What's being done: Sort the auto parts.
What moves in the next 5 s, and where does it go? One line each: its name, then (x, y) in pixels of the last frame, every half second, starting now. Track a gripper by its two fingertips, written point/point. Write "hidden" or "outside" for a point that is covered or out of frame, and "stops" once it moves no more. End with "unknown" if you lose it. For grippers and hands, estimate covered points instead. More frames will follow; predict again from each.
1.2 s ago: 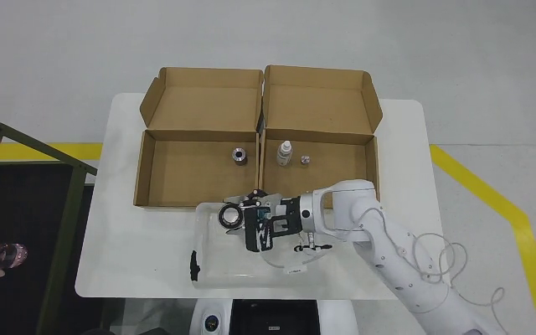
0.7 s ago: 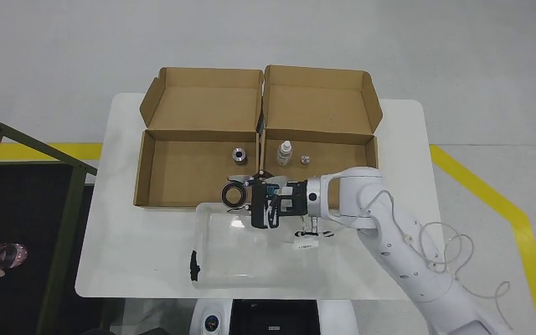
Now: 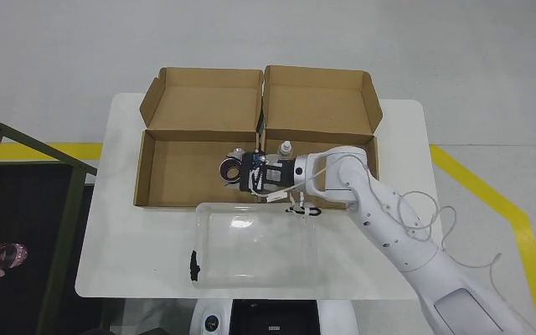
robot's right gripper: (227, 185)/(230, 158) (226, 182)/(227, 158) (226, 185)/(227, 163) (229, 189)/(230, 167) (231, 189)/(232, 165) (224, 187)/(225, 157) (225, 184)/(230, 145) (252, 188)/(266, 138) (293, 192)/(319, 142) (341, 199)/(382, 154) (361, 202)/(407, 161)

